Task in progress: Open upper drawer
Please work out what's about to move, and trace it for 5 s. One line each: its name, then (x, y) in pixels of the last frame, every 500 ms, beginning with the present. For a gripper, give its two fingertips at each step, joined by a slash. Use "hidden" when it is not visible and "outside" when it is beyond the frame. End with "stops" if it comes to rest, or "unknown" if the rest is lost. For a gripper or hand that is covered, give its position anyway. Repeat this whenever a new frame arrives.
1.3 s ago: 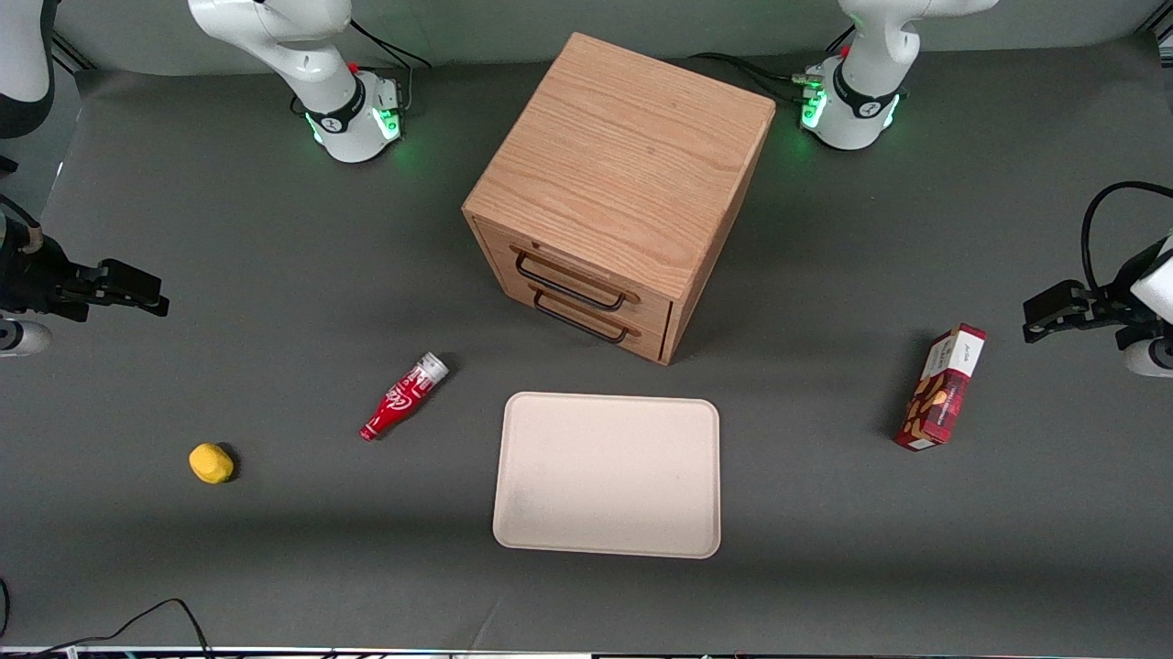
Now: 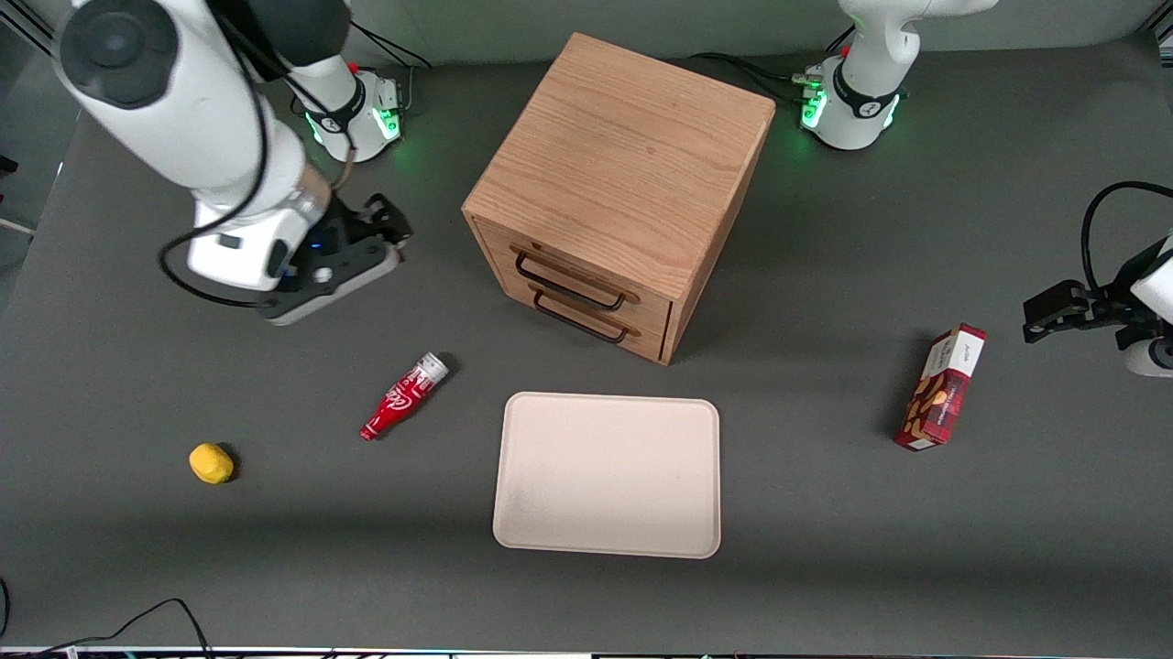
upper wooden drawer with black handle: (594, 242) (594, 242) (594, 242) (594, 242) (594, 242) (586, 256) (573, 281) (560, 301) (550, 318) stops
gripper: (332, 293)/(399, 257) (424, 315)/(469, 263) (485, 324)/(519, 269) (519, 334)/(550, 280) (545, 335)/(573, 284) (535, 348)/(560, 296) (489, 396)/(518, 341) (469, 442)/(499, 384) (446, 476)/(481, 419) (409, 457)/(456, 401) (403, 437)/(449, 384)

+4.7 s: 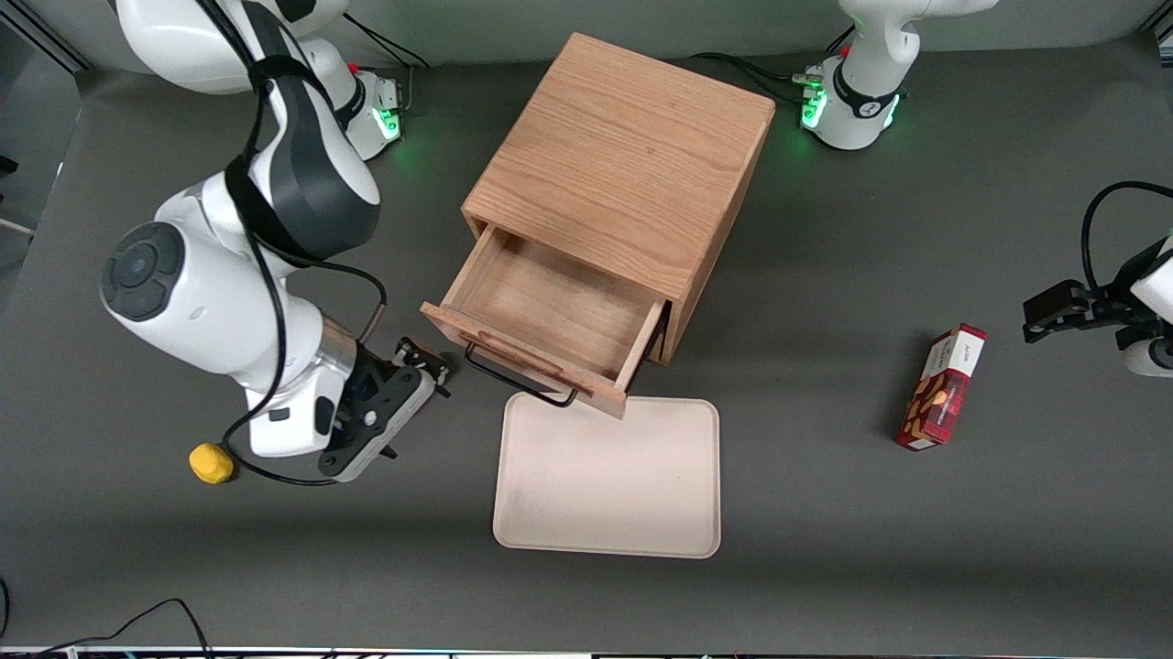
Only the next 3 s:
gripper: (393, 450)/(442, 395) (440, 422)/(480, 369) (487, 405)/(521, 355) (485, 409)/(518, 357) (372, 421)/(419, 368) (163, 400)/(231, 379) (116, 353)/(181, 358)

